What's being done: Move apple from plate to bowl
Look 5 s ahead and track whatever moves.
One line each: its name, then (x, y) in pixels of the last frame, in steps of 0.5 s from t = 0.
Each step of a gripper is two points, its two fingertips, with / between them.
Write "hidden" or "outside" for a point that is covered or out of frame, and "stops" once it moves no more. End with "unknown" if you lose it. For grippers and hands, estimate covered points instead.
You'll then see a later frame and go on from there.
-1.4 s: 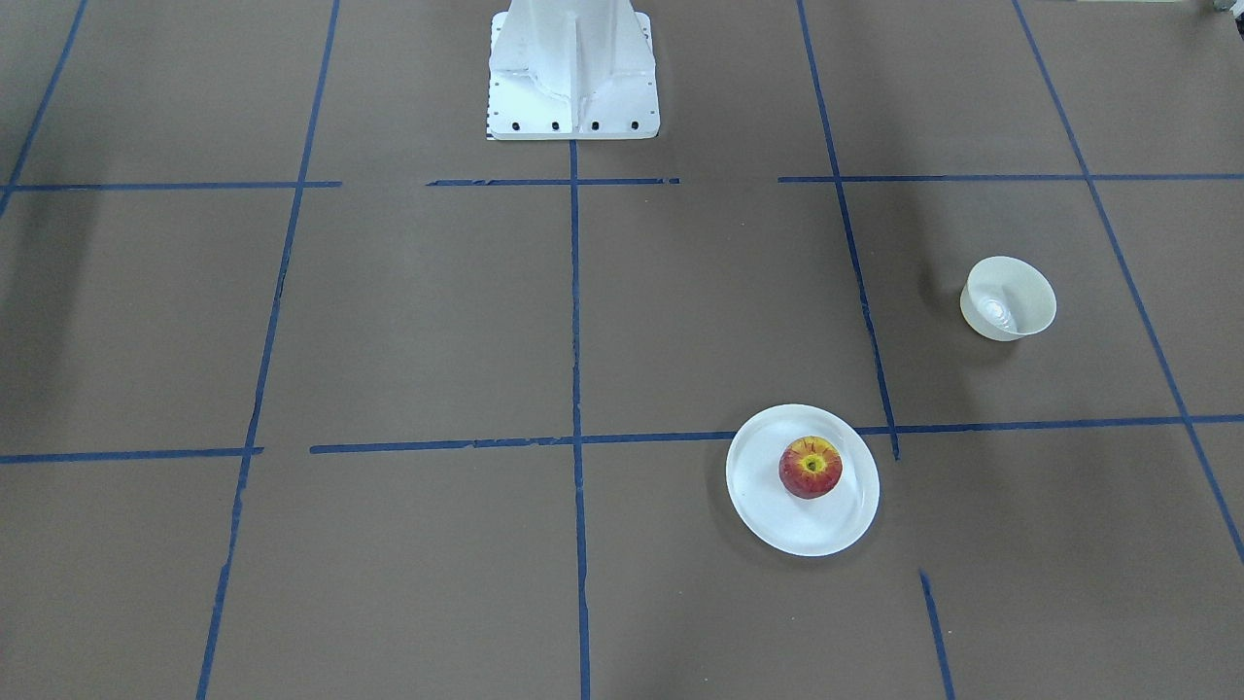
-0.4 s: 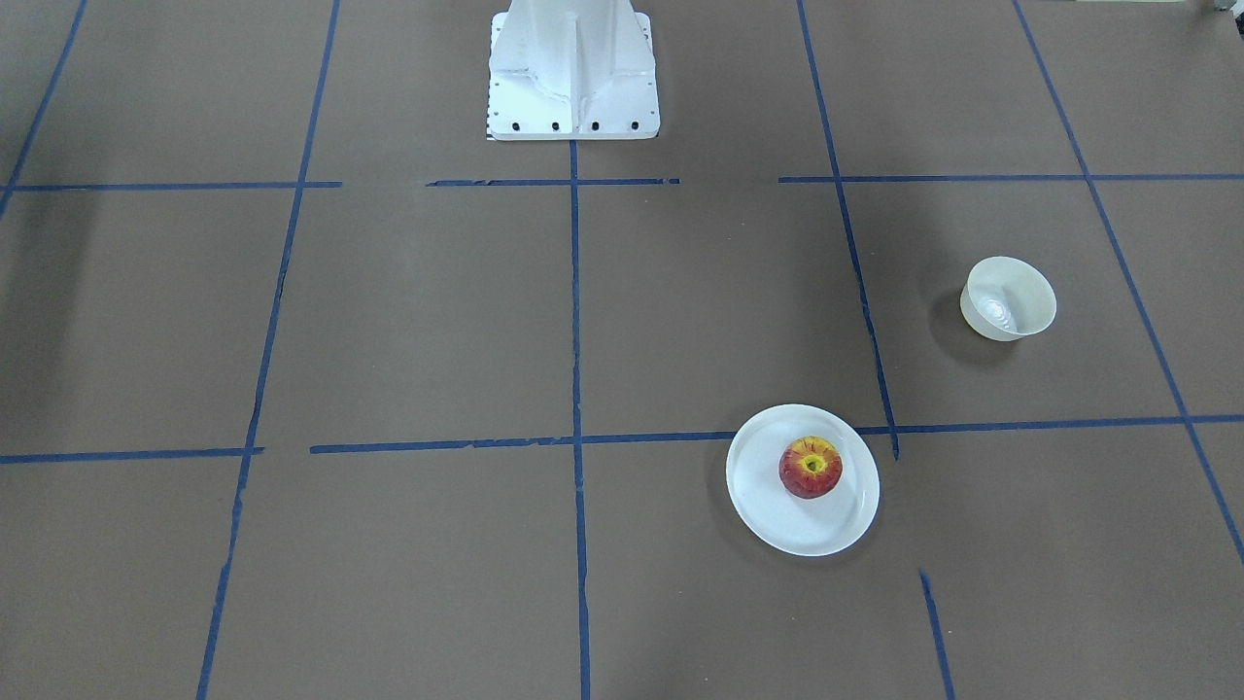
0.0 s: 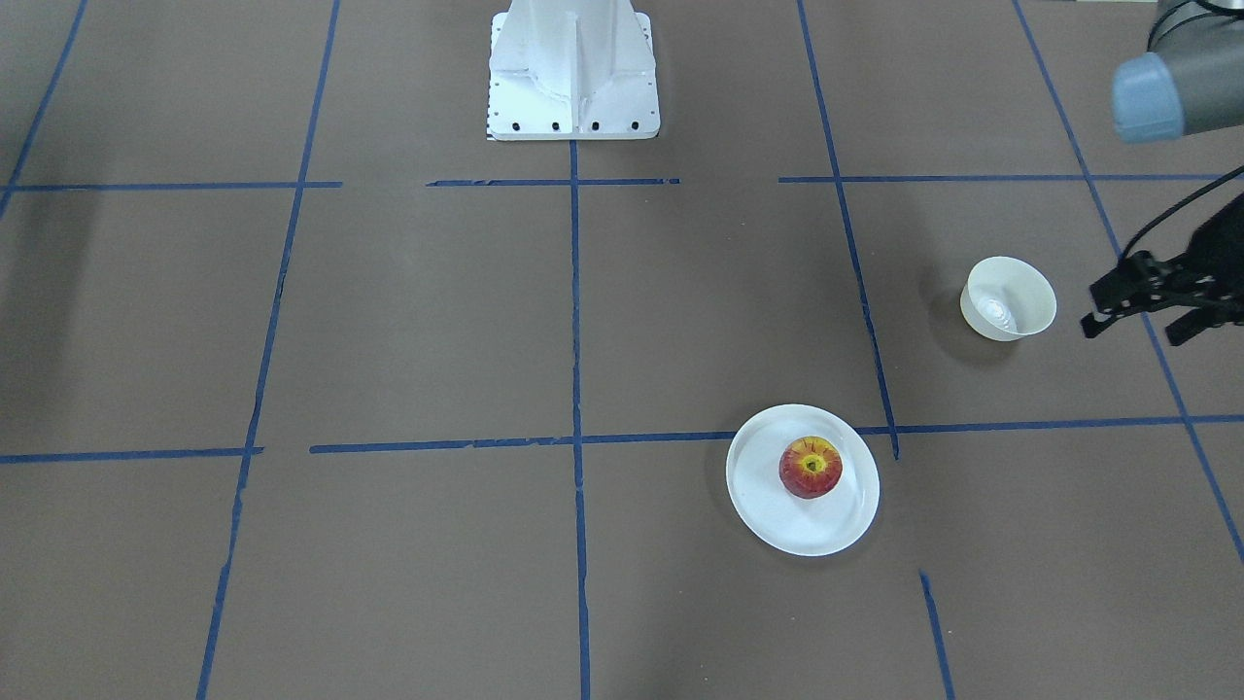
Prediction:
red apple: (811, 467) (811, 467) (811, 467) (811, 467) (811, 467) (811, 467) (840, 444) (938, 369) (1018, 300) (1049, 264) (1036, 277)
robot's left gripper: (1171, 340)/(1092, 332) (1009, 420)/(933, 427) (907, 451)/(832, 466) (855, 457)/(785, 472) (844, 457)/(776, 470) (840, 464)/(776, 477) (851, 464)/(799, 473) (957, 397)/(901, 400) (1045, 290)/(994, 290) (1059, 275)/(1014, 278) (1043, 290)/(999, 293)

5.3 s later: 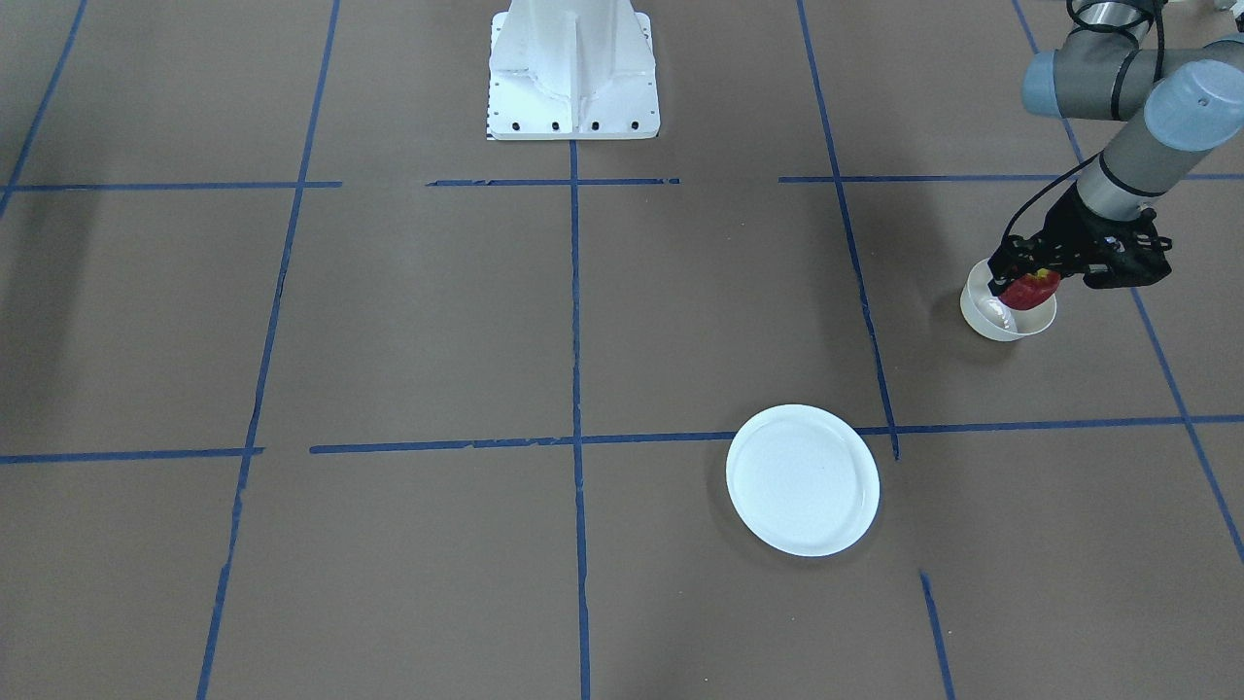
robot's left gripper: (1036, 289)/(992, 292) (1037, 288)/(985, 291) (1038, 285)/(979, 287) (1101, 293)/(1031, 289) outside/(1177, 272) outside outside outside outside stops

